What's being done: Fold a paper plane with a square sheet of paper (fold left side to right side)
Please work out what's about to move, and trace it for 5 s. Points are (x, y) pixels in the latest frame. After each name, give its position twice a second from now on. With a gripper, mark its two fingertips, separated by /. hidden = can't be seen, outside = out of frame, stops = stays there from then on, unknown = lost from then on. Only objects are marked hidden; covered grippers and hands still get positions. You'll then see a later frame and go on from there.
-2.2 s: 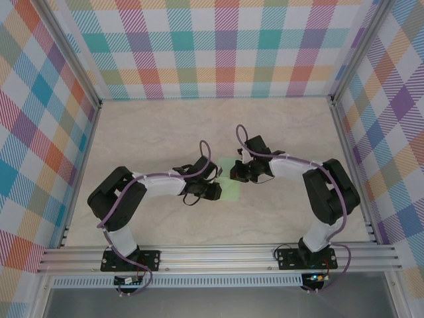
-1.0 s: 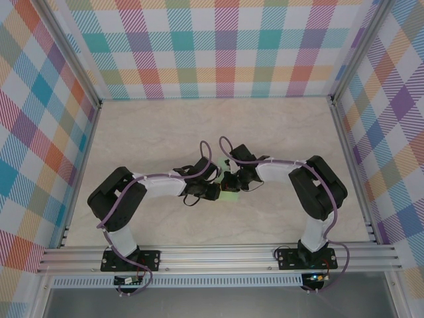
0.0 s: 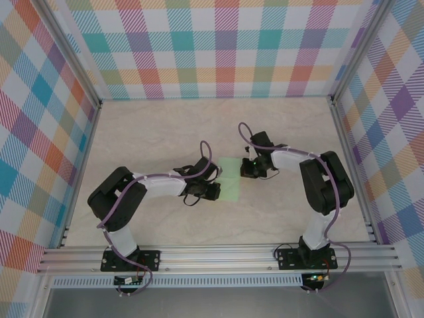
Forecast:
robot's left gripper: (215, 194)/(217, 195) (216, 194)/(217, 194) (216, 194)/(218, 194) (221, 192)/(222, 192) (221, 193)/(221, 193) (212, 200)/(213, 200) (213, 196)/(215, 196) (221, 194)/(222, 194) (213, 199)/(213, 199) (202, 197)/(210, 197) (213, 182)/(222, 182)
robot's right gripper: (243, 175)/(243, 175) (232, 175)/(232, 175) (228, 184)/(228, 184) (229, 184)/(229, 184) (229, 184)/(229, 184) (229, 184)/(229, 184) (229, 184)/(229, 184) (229, 184)/(229, 184) (229, 184)/(229, 184) (227, 178)/(234, 179) (233, 183)/(249, 184)

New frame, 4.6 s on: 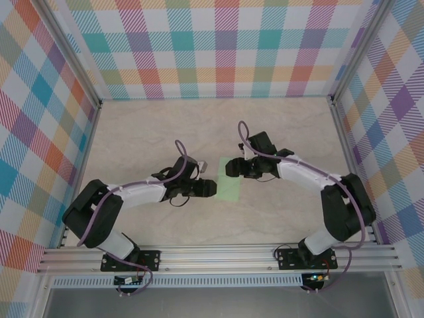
light green paper sheet: (229, 179) (229, 179) (228, 179) (228, 178) (227, 163) (219, 135) (208, 137) (207, 142) (199, 160) (198, 174) (205, 182)
robot's left gripper: (204, 189)/(215, 190) (216, 181)/(221, 181) (213, 180)/(214, 180) (211, 179)/(214, 179) (189, 171)/(202, 169) (188, 155)/(195, 158) (198, 152)/(202, 157) (200, 154)/(200, 155) (196, 172)/(196, 172) (202, 178)/(202, 178) (212, 188)/(216, 190)
robot's right gripper: (227, 172)/(239, 173) (233, 184)/(250, 185) (226, 182)/(242, 186) (220, 176)/(227, 179) (221, 167)/(222, 167) (223, 136)/(223, 136) (209, 146)/(210, 145) (210, 146)/(212, 144) (258, 154)/(284, 150) (275, 160)/(304, 157) (289, 163)/(320, 161)

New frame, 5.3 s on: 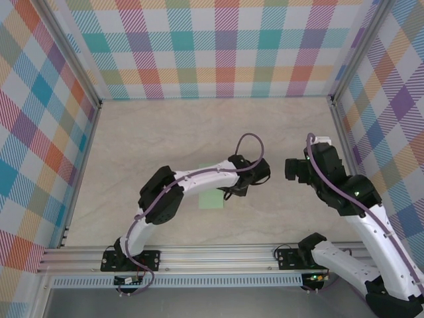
robot's left gripper: (222, 184)/(233, 187) (183, 175)/(201, 171) (188, 182)/(202, 176) (192, 185)/(205, 179) (197, 189)/(208, 183) (201, 188)/(208, 184) (204, 187)/(205, 186) (207, 188)/(207, 188) (209, 187)/(209, 187) (209, 189)/(209, 189) (195, 189)/(203, 186)
robot's right gripper: (292, 162)/(323, 162) (243, 174)/(263, 173) (210, 171)/(223, 173) (208, 169)/(221, 170) (208, 170)/(221, 171) (208, 170)/(221, 171) (207, 170)/(222, 169) (215, 189)/(231, 178) (211, 218)/(222, 200) (210, 203)/(212, 200) (208, 202)/(208, 202)

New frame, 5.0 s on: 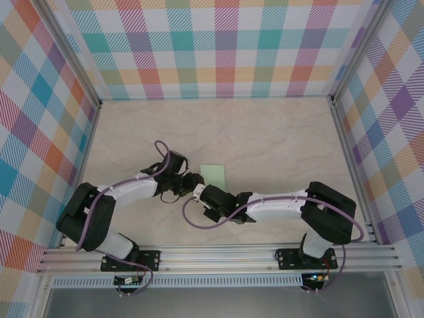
robot's left gripper: (194, 189)/(203, 185) (204, 177)/(207, 175) (217, 172)/(219, 171) stops
robot's right gripper: (208, 203)/(208, 203) (212, 204)/(212, 204) (211, 206)/(211, 206) (216, 201)/(216, 201) (219, 196)/(219, 196) stops

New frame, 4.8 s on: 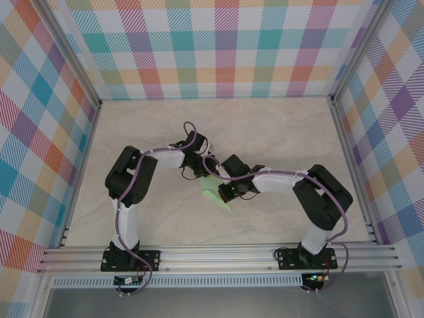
robot's left gripper: (219, 174)/(220, 173) (219, 173)/(221, 172) (208, 154)/(213, 152) (197, 179)/(199, 178) (212, 188)/(213, 187) (209, 191)/(210, 191) stops
robot's right gripper: (222, 194)/(222, 194) (221, 195)/(221, 195) (220, 194)/(220, 194) (219, 194)/(219, 194) (219, 194)/(219, 194) (219, 194)/(219, 194) (218, 190)/(222, 188) (217, 200)/(221, 199) (218, 205)/(221, 205) (220, 208)/(222, 208) (224, 211)/(225, 211)

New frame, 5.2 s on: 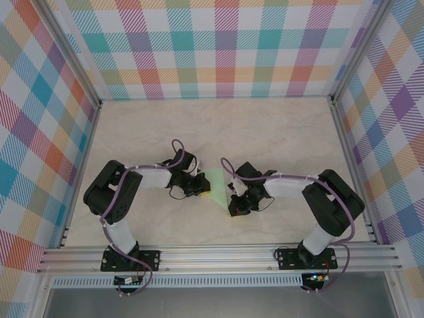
robot's left gripper: (210, 192)/(210, 191) (210, 191)/(210, 191) (209, 191)/(211, 191) (208, 189)/(208, 189) (219, 202)/(219, 202) (220, 201)/(220, 201) (219, 201)/(219, 201) (209, 199)/(209, 199) (195, 189)/(195, 189) (208, 191)/(208, 191) (209, 196)/(209, 196)
robot's right gripper: (231, 215)/(231, 215) (225, 206)/(225, 206) stops

